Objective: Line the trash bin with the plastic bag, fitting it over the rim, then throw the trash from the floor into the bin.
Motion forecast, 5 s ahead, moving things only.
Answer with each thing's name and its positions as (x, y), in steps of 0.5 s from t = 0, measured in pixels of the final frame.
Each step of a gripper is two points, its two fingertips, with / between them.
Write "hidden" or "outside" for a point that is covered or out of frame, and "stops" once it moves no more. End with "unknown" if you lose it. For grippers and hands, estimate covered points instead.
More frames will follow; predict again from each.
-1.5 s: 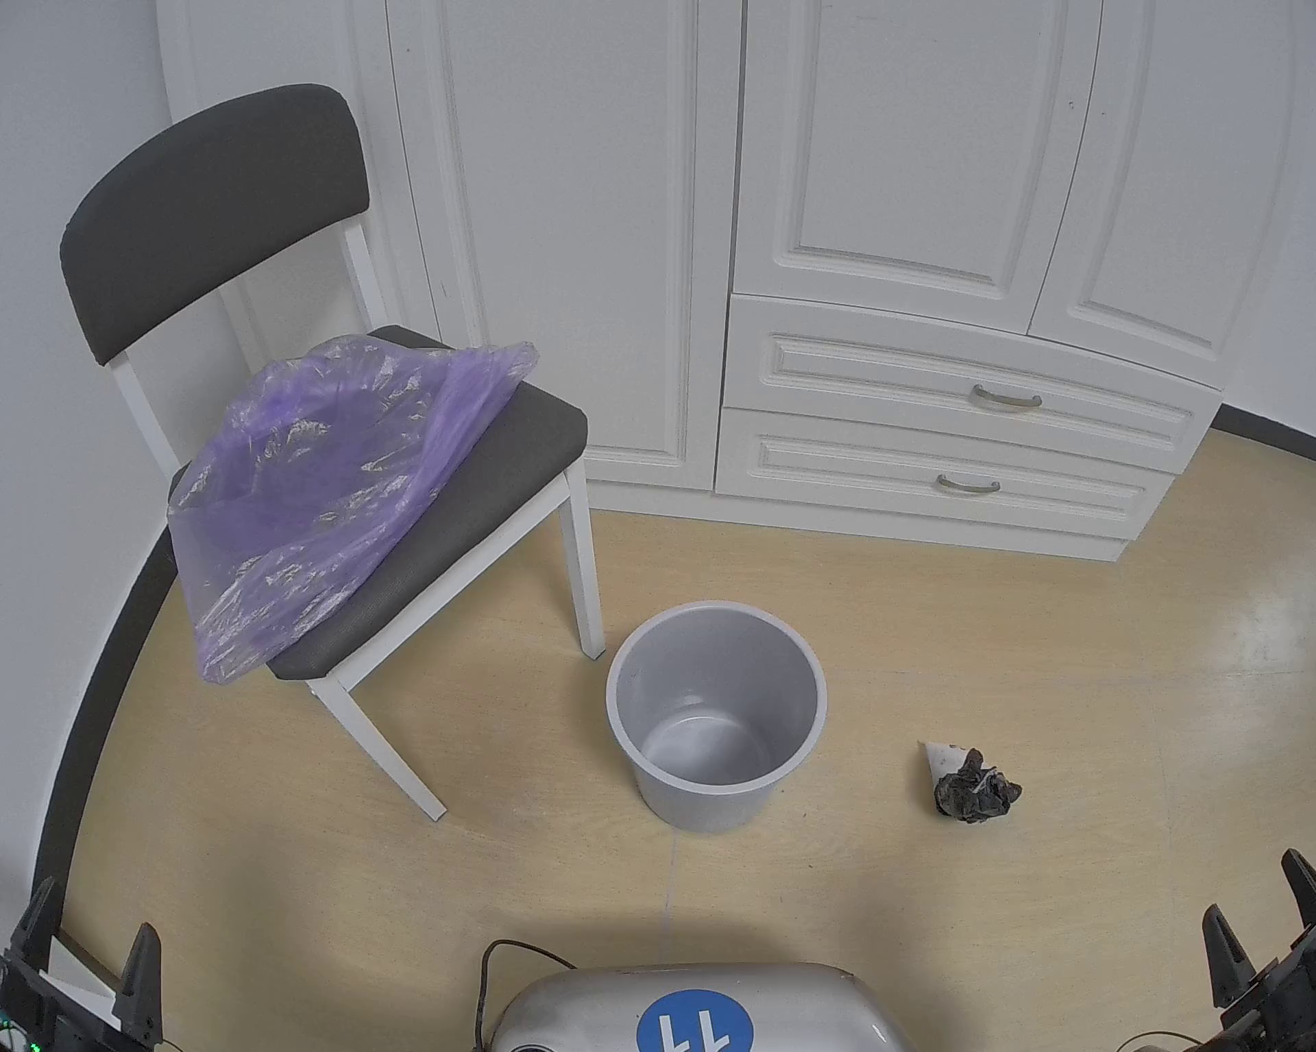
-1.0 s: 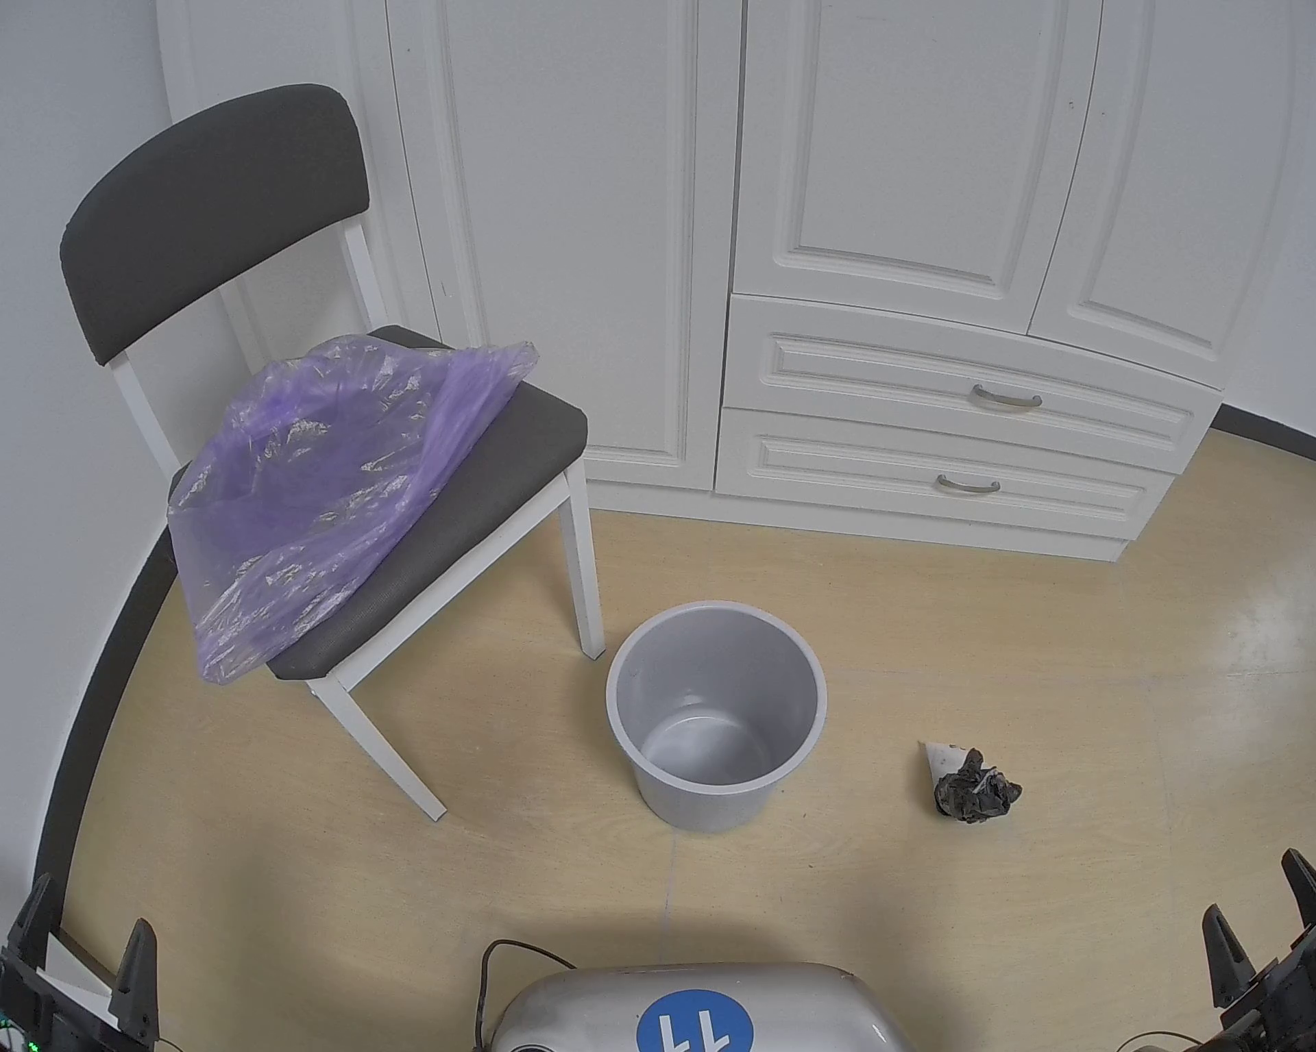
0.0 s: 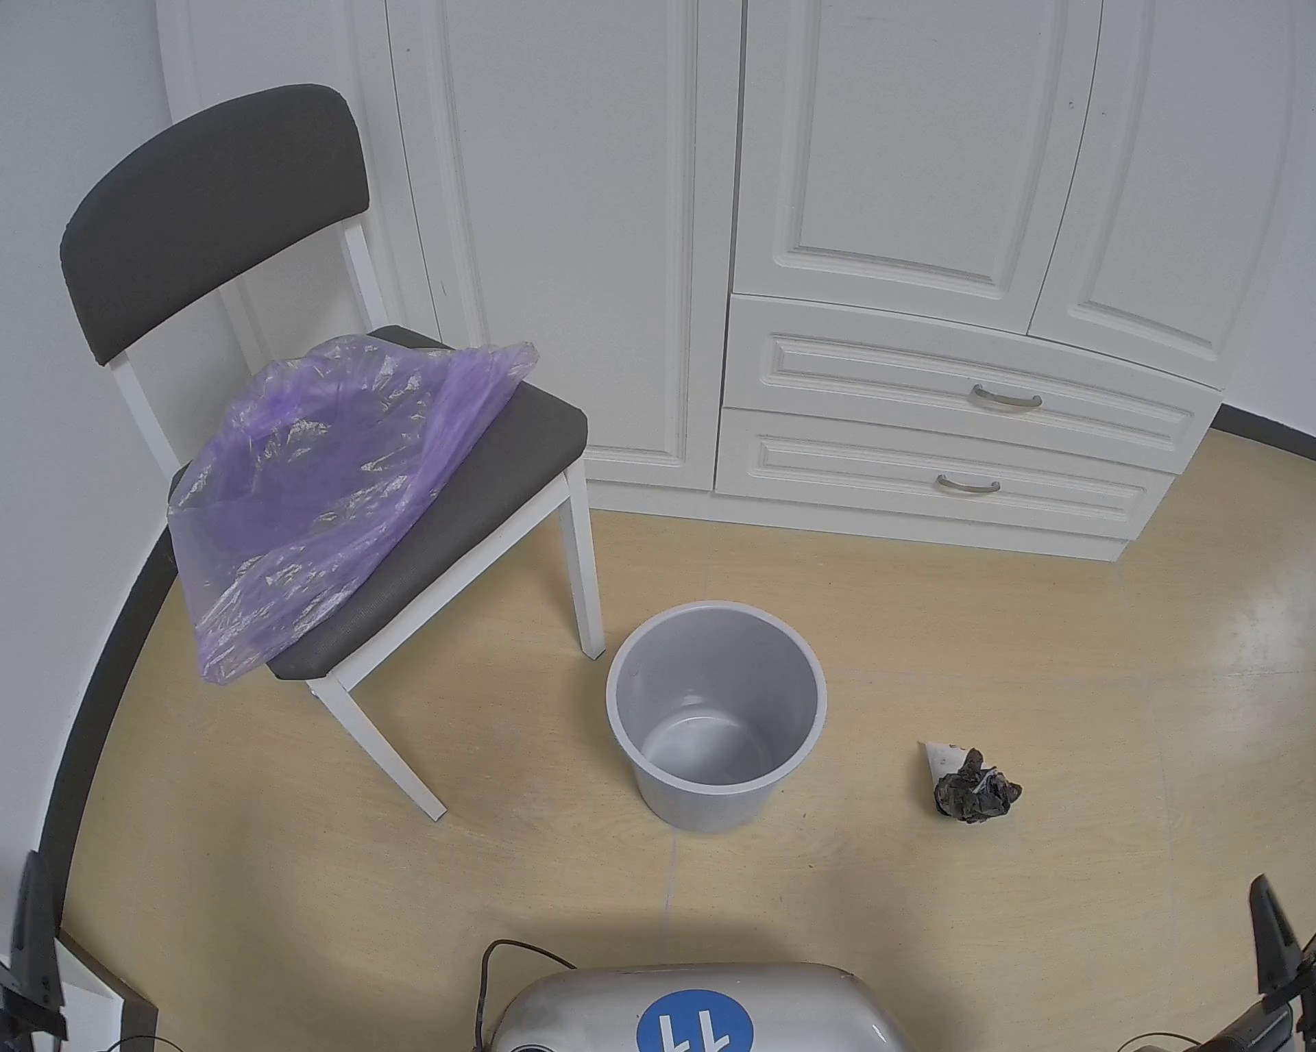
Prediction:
robot's left gripper: outside/(35, 852) outside/(7, 713) (48, 641)/(152, 668) (123, 619)/(229, 662) (158, 594)/(258, 629) (176, 570)/(271, 599) (199, 486)/(296, 511) (230, 525)/(328, 560) (218, 520)/(308, 573) (211, 491)/(297, 552) (235, 518)/(277, 549)
robot's right gripper: (1258, 879)/outside outside (1241, 462)/(1289, 482) (1184, 487)/(1237, 500) (1177, 491)/(1233, 505) (1167, 491)/(1227, 507) (1171, 491)/(1231, 508) (1176, 488)/(1235, 506) (1176, 488)/(1235, 506) (1177, 487)/(1236, 504) (1174, 499)/(1234, 512)

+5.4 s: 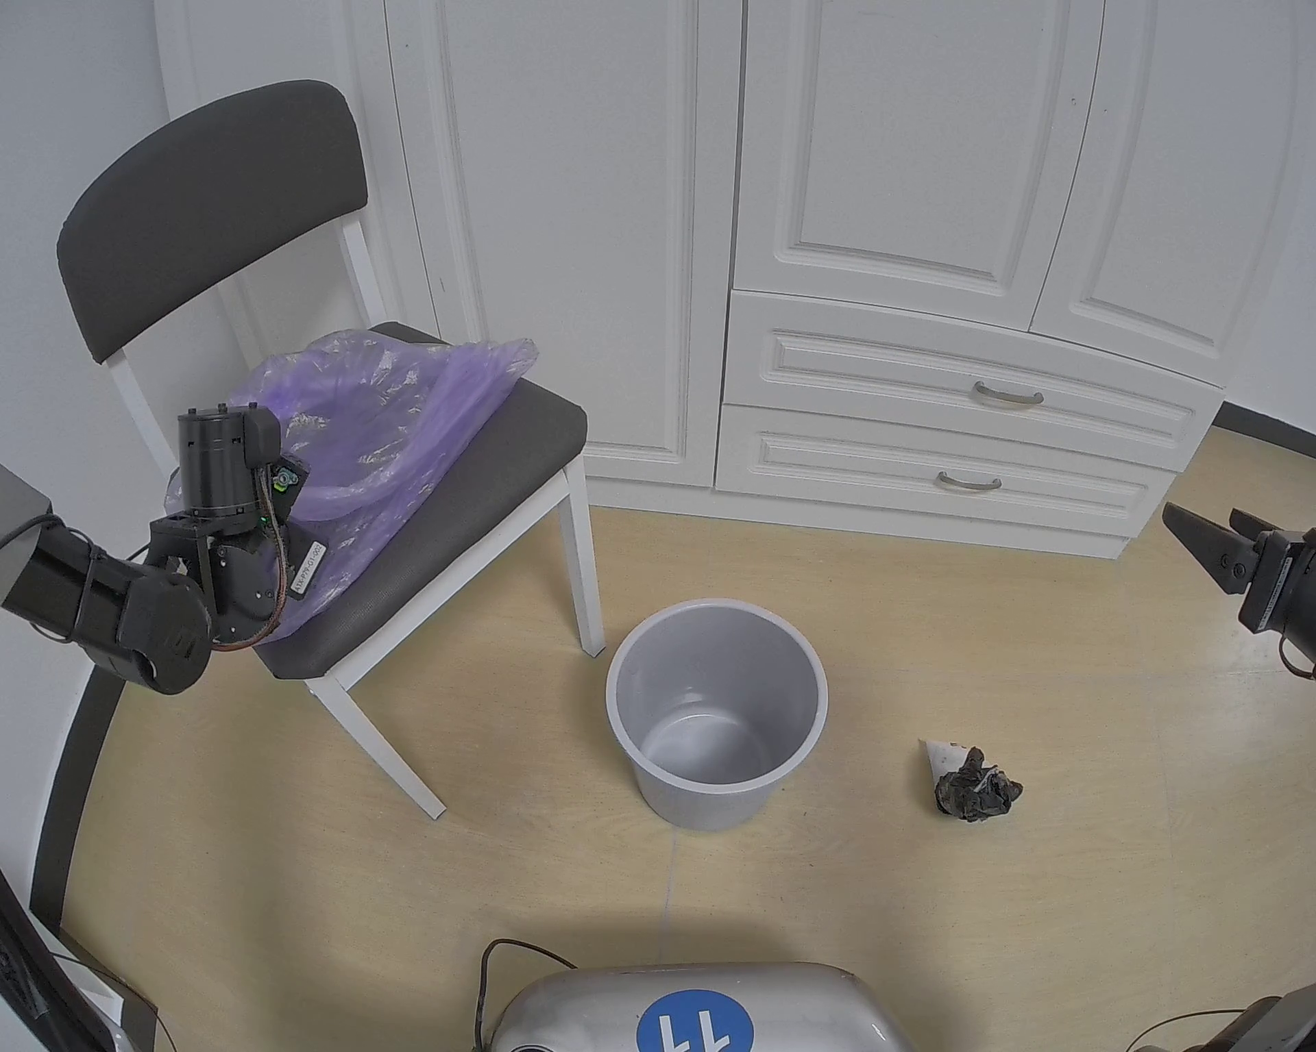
purple plastic bag: (331, 475) (352, 491) (403, 514) (431, 515) (471, 527) (527, 555) (572, 545) (595, 529) (598, 509) (578, 484) (559, 460)
robot's left gripper: (264, 508)/(269, 511) (303, 563)/(308, 565) (382, 557)/(389, 558) (415, 553)/(422, 553) (420, 512)/(427, 513) (488, 493)/(496, 495) (486, 369)/(494, 369) (493, 327)/(502, 326) (480, 271)/(490, 269) (449, 214)/(459, 211) (429, 170)/(439, 165)
robot's right gripper: (1170, 512)/(1233, 517) (1165, 531)/(1232, 523) (1138, 548)/(1210, 538) (1083, 600)/(1161, 576) (1040, 545)/(1131, 529) (927, 600)/(1022, 583) (790, 711)/(893, 693) (736, 682)/(835, 687) (729, 641)/(821, 659) (741, 607)/(827, 635) (731, 616)/(803, 641)

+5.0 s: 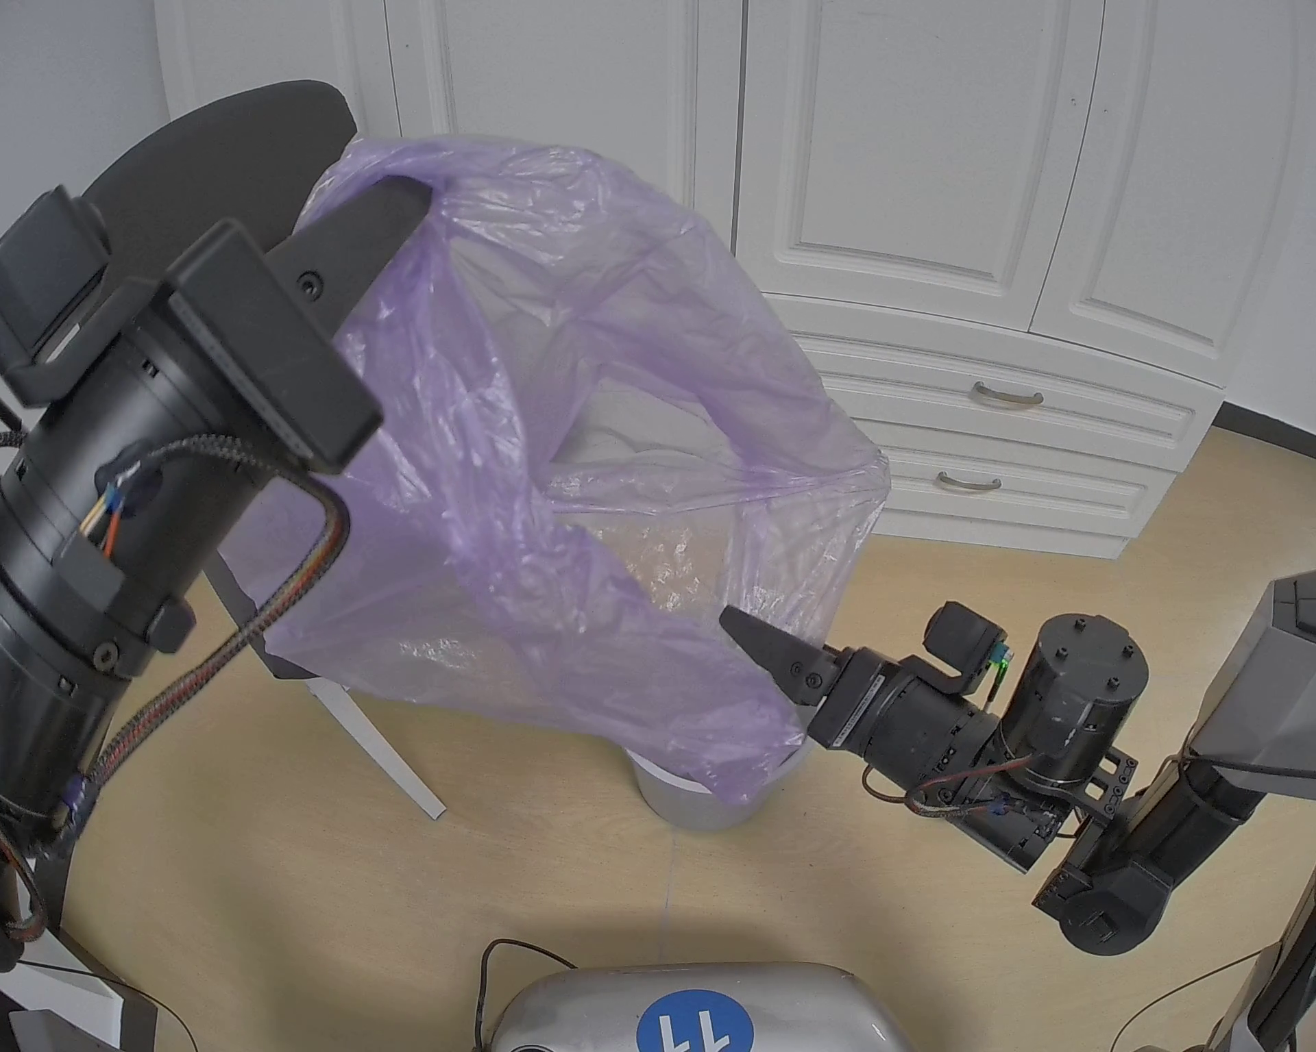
purple plastic bag: (559, 460) (571, 473) (579, 488) (596, 503) (679, 556) (775, 618) (812, 626) (793, 634) (774, 642) (761, 642) (762, 639)
robot's left gripper: (429, 170)/(439, 165) (441, 181)/(451, 176) (463, 194)/(473, 190) (483, 215)/(493, 211) (518, 315)/(528, 313) (576, 444)/(584, 444) (589, 555)/(596, 556) (547, 599)/(553, 600) (499, 569)/(505, 570) (473, 549)/(478, 550) (455, 539)/(460, 540)
robot's right gripper: (731, 616)/(803, 641) (728, 634)/(798, 662) (738, 620)/(807, 649) (776, 633)/(780, 635) (862, 593)/(867, 592) (942, 659)/(947, 657) (1025, 622)/(1031, 620) (1049, 637)/(1055, 635) (1069, 639)/(1074, 637) (1089, 646)/(1094, 644) (1099, 657)/(1104, 655)

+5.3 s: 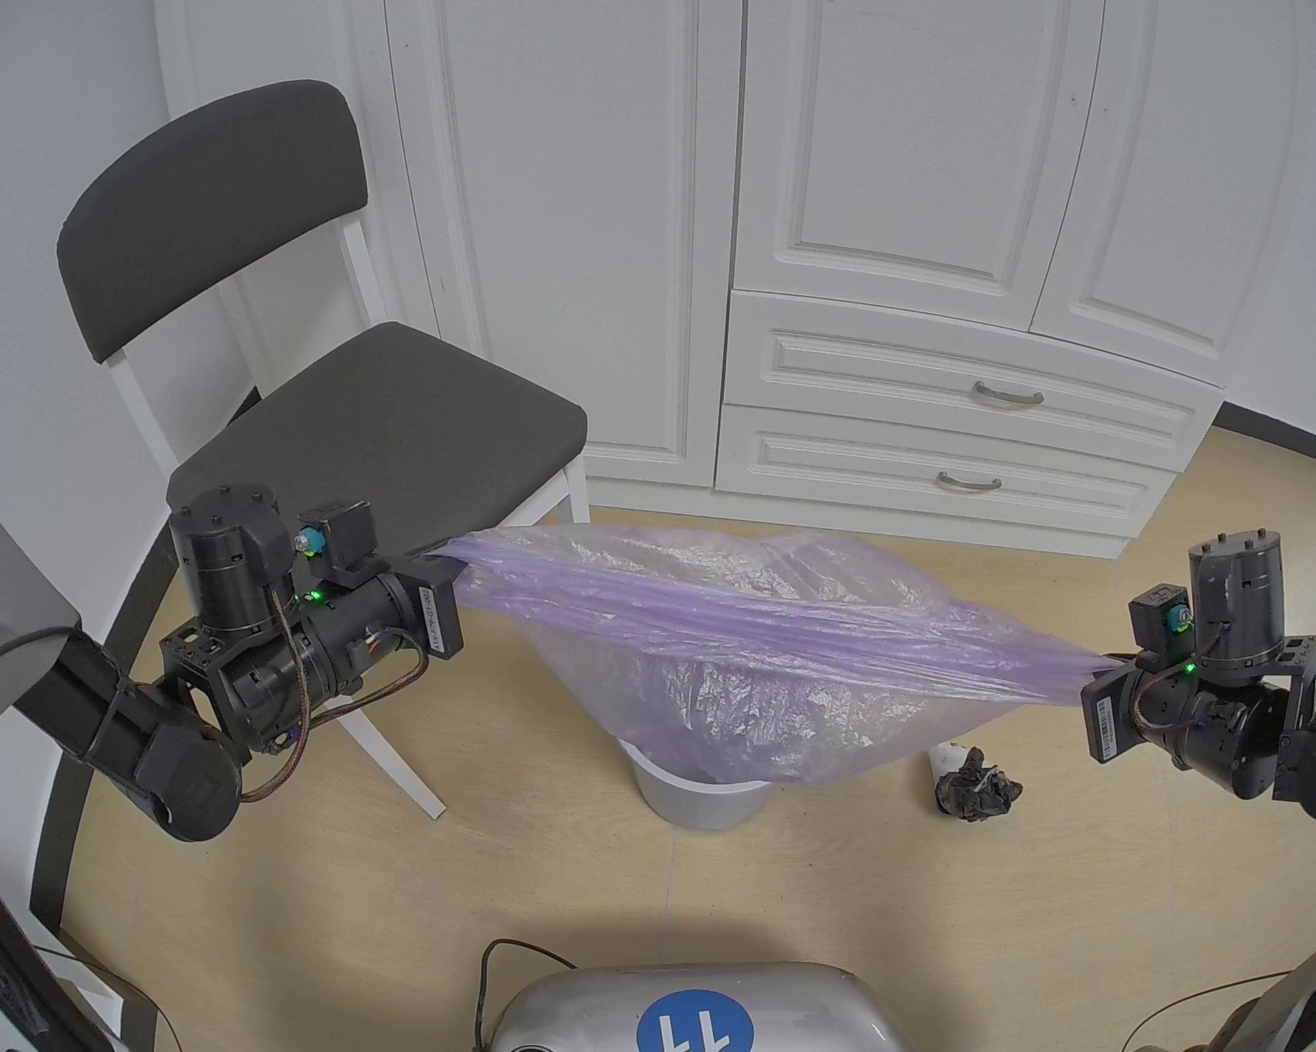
purple plastic bag: (767, 645) (796, 689) (795, 680) (762, 667) (739, 677) (738, 683) (740, 685) (742, 686) (746, 688) (738, 692) (733, 686)
robot's left gripper: (458, 539)/(464, 540) (567, 565)/(573, 568) (664, 564)/(671, 566) (713, 567)/(719, 568) (741, 601)/(746, 601) (759, 621)/(764, 621) (731, 621)/(736, 621) (705, 618)/(710, 617) (683, 609)/(687, 608) (624, 628)/(629, 627) (573, 602)/(578, 600)
robot's right gripper: (1105, 665)/(1110, 662) (1062, 662)/(1067, 658) (972, 629)/(978, 626) (847, 630)/(853, 628) (808, 652)/(813, 650) (826, 662)/(831, 661) (834, 659)/(838, 659) (853, 657)/(857, 657) (889, 650)/(893, 650) (905, 664)/(910, 664) (924, 667)/(928, 667)

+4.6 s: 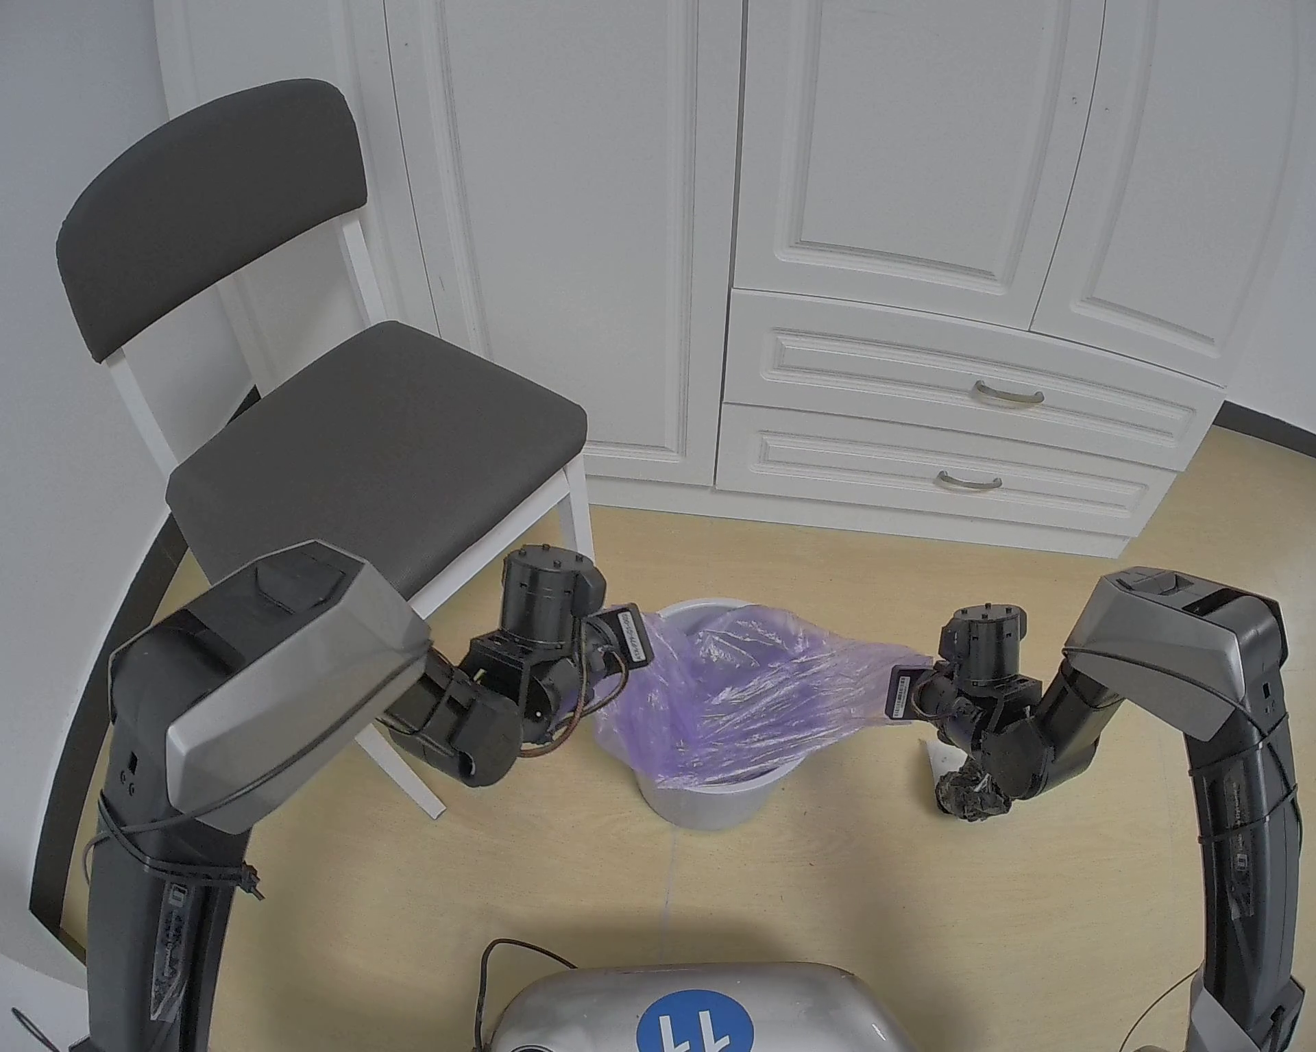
robot's left gripper: (613, 620)/(618, 618) (567, 603)/(572, 601) (538, 614)/(543, 612) (522, 621)/(527, 619) (518, 622)/(523, 620) (533, 626)/(539, 625) (596, 622)/(601, 620) (660, 624)/(664, 622) (659, 634)/(663, 632) (595, 634)/(600, 632) (560, 635)/(564, 633)
robot's right gripper: (910, 671)/(914, 671) (926, 671)/(930, 671) (934, 681)/(938, 681) (940, 675)/(944, 676) (937, 683)/(942, 683) (927, 660)/(931, 661) (893, 670)/(897, 671) (822, 648)/(827, 650) (829, 633)/(833, 635) (880, 621)/(884, 624) (909, 614)/(912, 617)

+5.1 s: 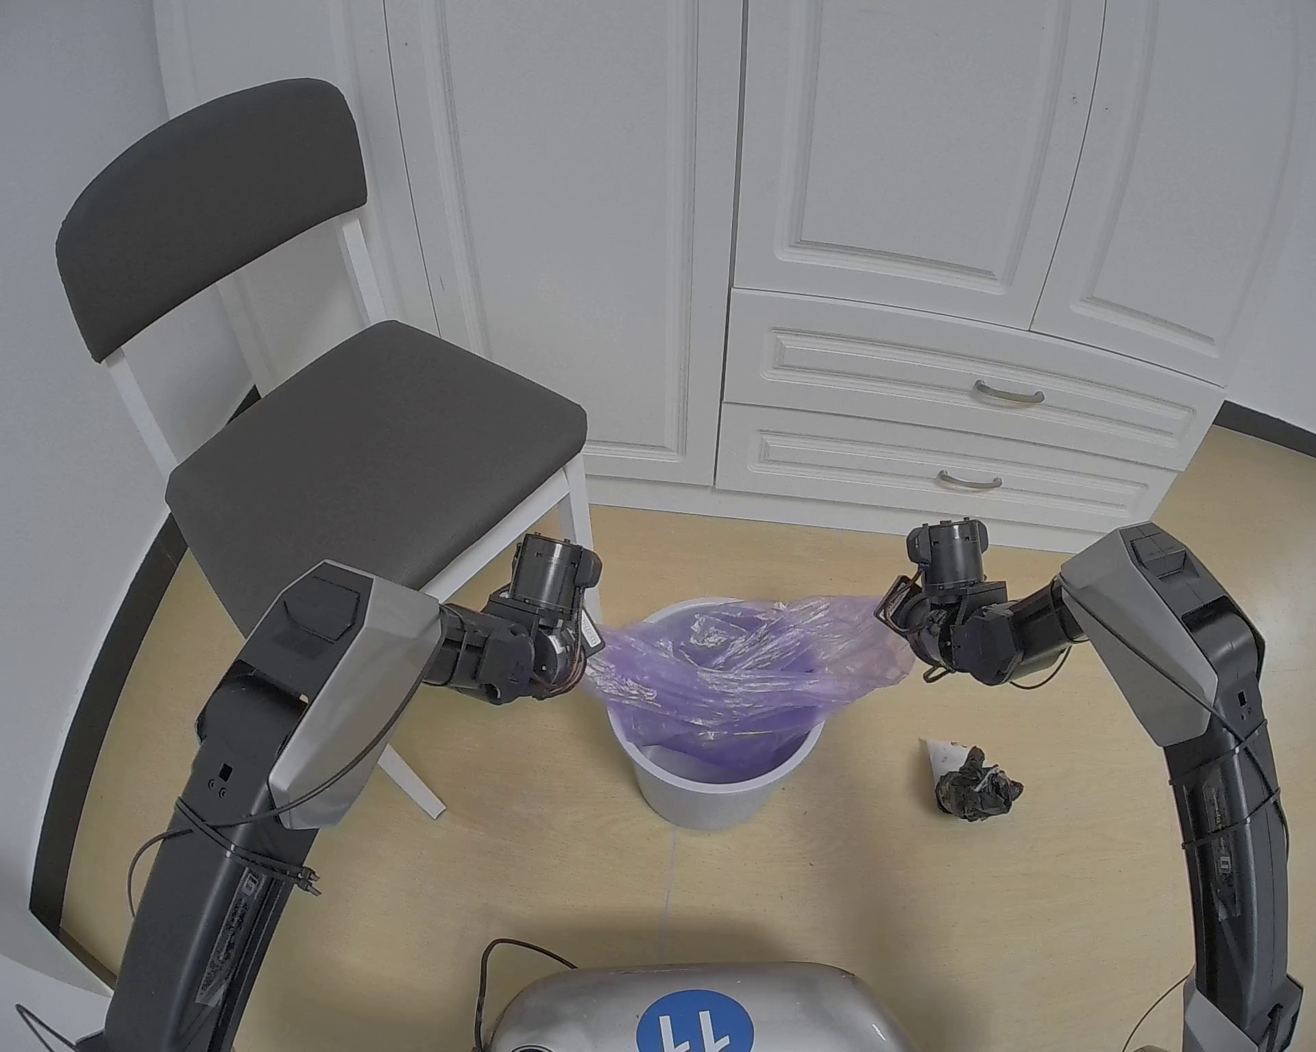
purple plastic bag: (738, 674) (738, 662) (736, 665) (739, 676) (745, 683) (745, 680) (745, 678) (748, 689) (746, 712) (751, 735) (744, 740)
robot's left gripper: (553, 645)/(557, 642) (534, 643)/(538, 641) (528, 642)/(532, 640) (548, 640)/(553, 638) (586, 638)/(591, 636) (594, 656)/(599, 654) (599, 624)/(604, 621) (597, 659)/(602, 657) (571, 720)/(576, 719) (534, 732)/(539, 732) (515, 744)/(519, 744)
robot's right gripper: (909, 616)/(912, 619) (931, 618)/(934, 620) (937, 634)/(940, 636) (932, 639)/(935, 642) (921, 638)/(925, 640) (909, 658)/(913, 660) (899, 613)/(903, 615) (900, 673)/(904, 674) (934, 739)/(938, 738) (960, 759)/(964, 758) (967, 764)/(971, 763)

